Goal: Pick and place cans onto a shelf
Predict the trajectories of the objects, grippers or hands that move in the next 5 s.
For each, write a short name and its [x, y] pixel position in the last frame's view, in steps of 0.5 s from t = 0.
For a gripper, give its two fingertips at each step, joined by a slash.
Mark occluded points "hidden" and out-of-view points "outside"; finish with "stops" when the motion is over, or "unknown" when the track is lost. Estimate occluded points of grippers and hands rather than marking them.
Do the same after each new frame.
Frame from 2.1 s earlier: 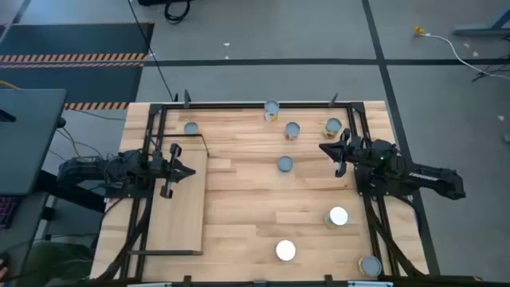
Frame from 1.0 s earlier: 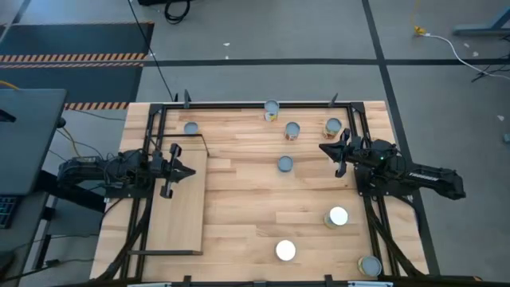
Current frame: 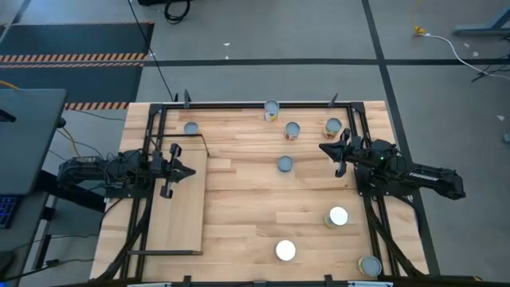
robot's left gripper: [195, 172]/[195, 173] [195, 171]/[195, 173] [190, 167]/[190, 168] stops
robot's right gripper: [319, 145]/[319, 144] [319, 144]/[319, 144] [326, 136]/[327, 135] [313, 165]/[313, 164] [310, 201]/[310, 195] [333, 223]/[332, 201] [339, 225]/[339, 203] [341, 228]/[339, 206] [319, 219]/[321, 202] [260, 196]/[262, 179] [254, 202]/[257, 186]

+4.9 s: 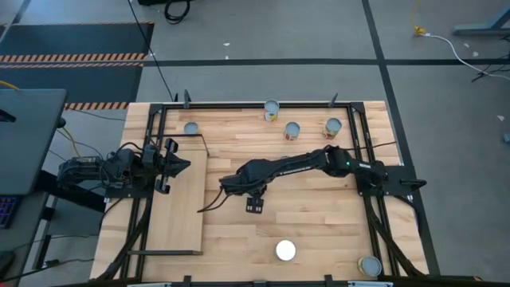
robot's right gripper: [256, 201]/[259, 185] [238, 207]/[242, 187] [250, 206]/[256, 187] [231, 207]/[237, 187] [270, 243]/[274, 221] [273, 268]/[271, 242] [280, 267]/[274, 243] [285, 260]/[279, 237] [289, 259]/[283, 239] [251, 242]/[247, 225] [247, 230]/[242, 213]

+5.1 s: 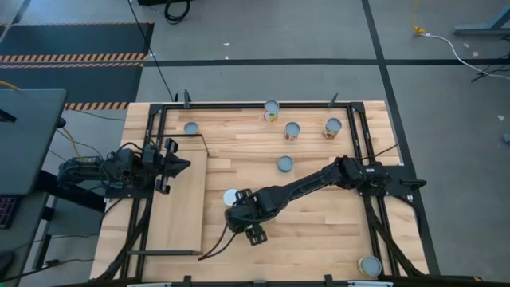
robot's left gripper: [190, 163]/[190, 164] [190, 163]/[190, 164] [191, 164]/[190, 165] [206, 173]/[206, 173] [223, 179]/[223, 182] [228, 171]/[221, 194] [231, 182]/[224, 201] [237, 187]/[230, 206] [237, 189]/[231, 204] [209, 165]/[207, 183] [166, 153]/[171, 168]
robot's right gripper: [247, 232]/[242, 214] [248, 232]/[240, 214] [250, 229]/[239, 210] [271, 206]/[267, 186] [270, 204]/[271, 184] [263, 198]/[265, 177] [264, 200]/[266, 179] [267, 202]/[267, 182] [267, 204]/[268, 183] [263, 201]/[265, 180] [255, 194]/[259, 174]

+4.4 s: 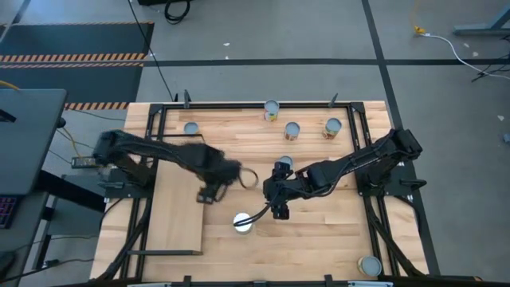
green-labelled can: [243, 223] [243, 223] [243, 223] [243, 223] [243, 223] [244, 224] [245, 225] [246, 226] [247, 226] [238, 213] [203, 169]
robot's left gripper: [217, 173]/[213, 190] [171, 153]/[174, 169] [158, 153]/[168, 165] [159, 151]/[171, 165] [160, 147]/[172, 161] [206, 164]/[208, 182] [231, 211]/[227, 233] [244, 215]/[242, 237] [254, 217]/[250, 238] [246, 208]/[244, 225] [193, 154]/[205, 165]
robot's right gripper: [265, 202]/[267, 182] [257, 196]/[260, 176] [254, 192]/[258, 172] [255, 194]/[258, 174] [255, 194]/[258, 174] [259, 202]/[259, 181] [262, 235]/[261, 214] [258, 237]/[259, 217] [254, 231]/[256, 211] [259, 224]/[261, 202] [257, 226]/[260, 204]

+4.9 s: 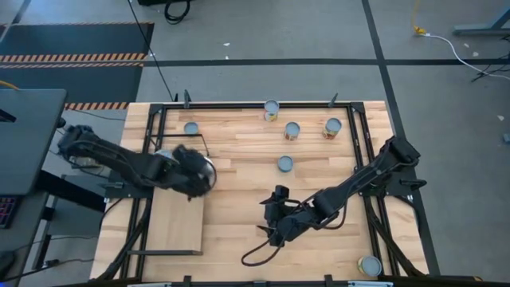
green-labelled can: [204, 170] [200, 167] [196, 164] [193, 162] stops
robot's left gripper: [202, 158]/[211, 172] [186, 153]/[201, 159] [185, 154]/[201, 160] [182, 152]/[199, 160] [184, 154]/[200, 161] [184, 154]/[200, 161] [184, 153]/[200, 160] [185, 150]/[201, 160] [211, 191]/[214, 213] [211, 206]/[211, 229] [211, 204]/[212, 227]
robot's right gripper: [258, 226]/[261, 204] [258, 227]/[260, 205] [261, 231]/[263, 209] [262, 233]/[264, 211] [264, 237]/[265, 214] [270, 247]/[270, 224] [270, 248]/[271, 225] [274, 239]/[276, 217] [290, 188]/[295, 170] [277, 163]/[289, 152] [280, 167]/[291, 156]

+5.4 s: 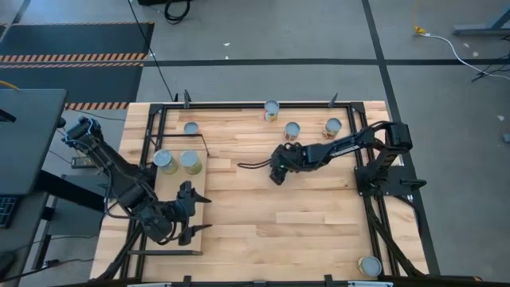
short teal can: hidden [265, 161] [260, 164] hidden [266, 172] hidden hidden [252, 207] [244, 210] [237, 212] [235, 213]
robot's left gripper: [211, 203]/[212, 226] [211, 203]/[212, 226] [209, 199]/[210, 222] [206, 204]/[207, 227] [206, 203]/[208, 225] [206, 205]/[208, 227] [206, 209]/[209, 231] [213, 208]/[215, 231] [215, 209]/[217, 231] [223, 201]/[229, 220] [220, 202]/[223, 221]
robot's right gripper: [272, 169]/[282, 157] [265, 169]/[274, 156] [257, 166]/[258, 163] [248, 170]/[250, 164] [262, 178]/[272, 164] [265, 180]/[269, 172] [258, 198]/[259, 191] [243, 210]/[242, 204] [234, 223]/[230, 211] [249, 227]/[246, 207] [272, 221]/[275, 201]

